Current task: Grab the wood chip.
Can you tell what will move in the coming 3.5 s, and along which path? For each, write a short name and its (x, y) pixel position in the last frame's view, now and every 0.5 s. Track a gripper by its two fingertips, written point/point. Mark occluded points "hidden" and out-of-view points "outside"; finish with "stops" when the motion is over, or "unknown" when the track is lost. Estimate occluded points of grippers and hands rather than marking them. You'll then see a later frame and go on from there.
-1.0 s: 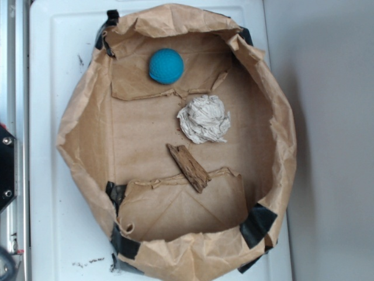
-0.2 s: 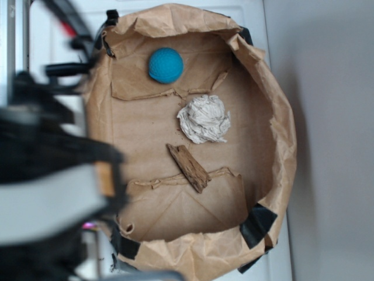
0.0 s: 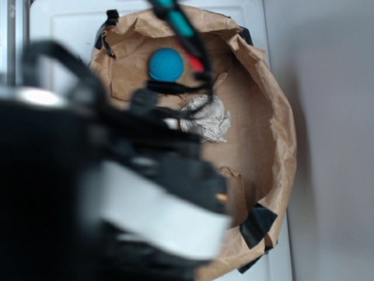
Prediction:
crumpled white paper: (204, 119) (204, 119) hidden hidden (205, 117) (207, 113) (209, 110) (211, 107)
black robot gripper: (172, 138)/(123, 237) (194, 138)/(145, 237) (205, 117)/(162, 202) (205, 121)/(168, 196) (205, 128)/(172, 195) (205, 141)/(175, 199) (205, 154)/(178, 203) (205, 164)/(180, 206)

